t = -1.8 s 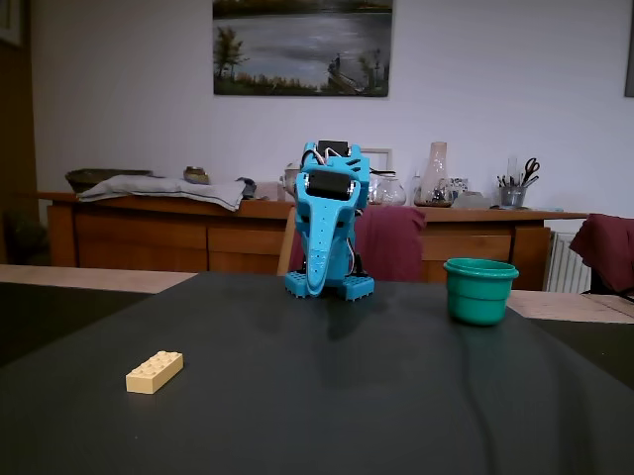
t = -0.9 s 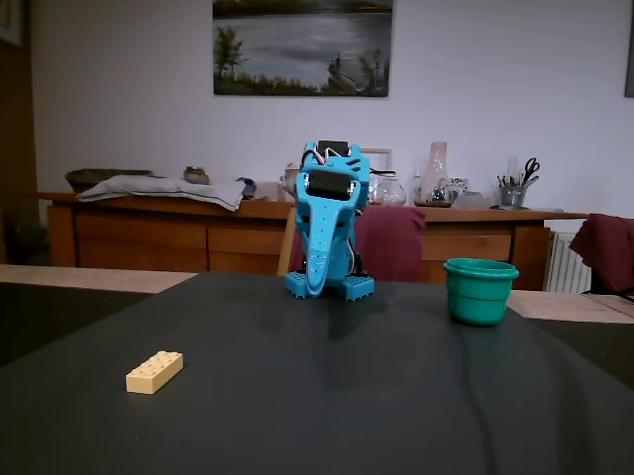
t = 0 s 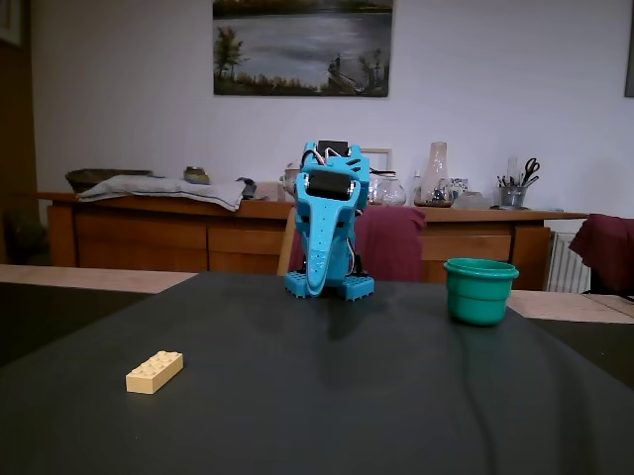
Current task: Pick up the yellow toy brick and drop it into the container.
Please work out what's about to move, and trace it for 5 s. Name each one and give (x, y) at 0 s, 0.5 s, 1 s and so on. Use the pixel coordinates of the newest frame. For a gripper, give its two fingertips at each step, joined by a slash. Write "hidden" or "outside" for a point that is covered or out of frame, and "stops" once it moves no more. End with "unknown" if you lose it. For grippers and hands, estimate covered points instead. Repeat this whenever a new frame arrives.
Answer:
gripper: (315, 283)/(315, 283) (348, 251)/(348, 251) (359, 250)/(359, 250) (256, 273)/(256, 273) (199, 286)/(199, 286) (156, 332)/(156, 332) (139, 335)/(165, 341) (124, 339)/(178, 353) (106, 365)/(158, 380) (131, 362)/(180, 374) (116, 364)/(166, 378)

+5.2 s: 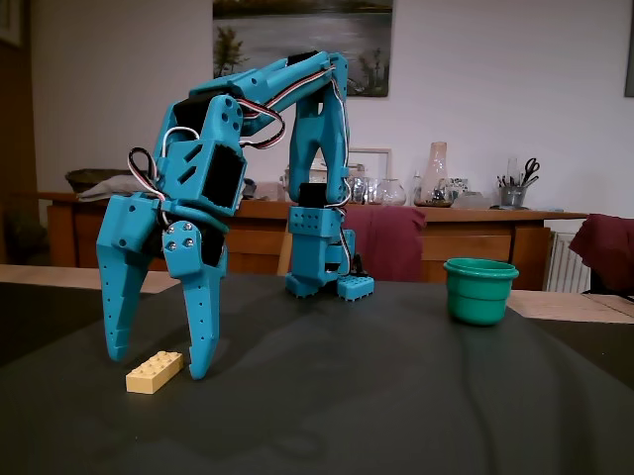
yellow toy brick: (155, 372) (152, 346) (225, 295) (373, 218) (514, 190) (537, 198) (495, 205) (479, 228) (478, 244) (479, 257) hidden
gripper: (115, 364)/(165, 378) (118, 363)/(129, 366) (202, 323)/(213, 325) (362, 211)/(376, 211) (539, 191)/(549, 189) (524, 201)/(532, 200) (483, 197)/(491, 196) (467, 231)/(475, 230) (478, 232)/(485, 230) (478, 232)/(485, 230) (478, 233)/(495, 230)

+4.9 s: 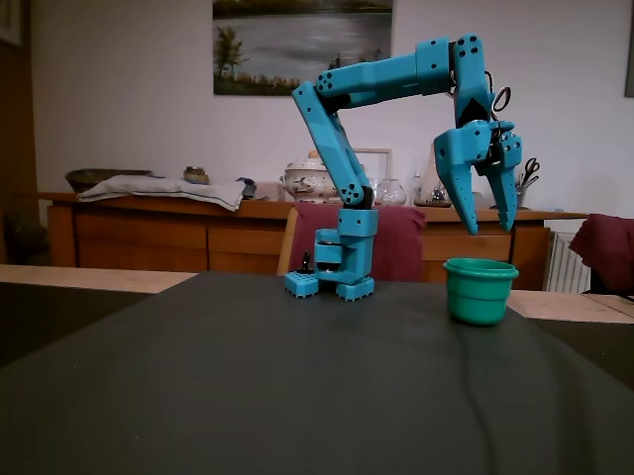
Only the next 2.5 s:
gripper: (478, 233)/(497, 230) (500, 198)/(500, 197) (363, 35)/(363, 35) (337, 174)/(337, 174) (304, 280)/(304, 280) (305, 283)/(305, 283)

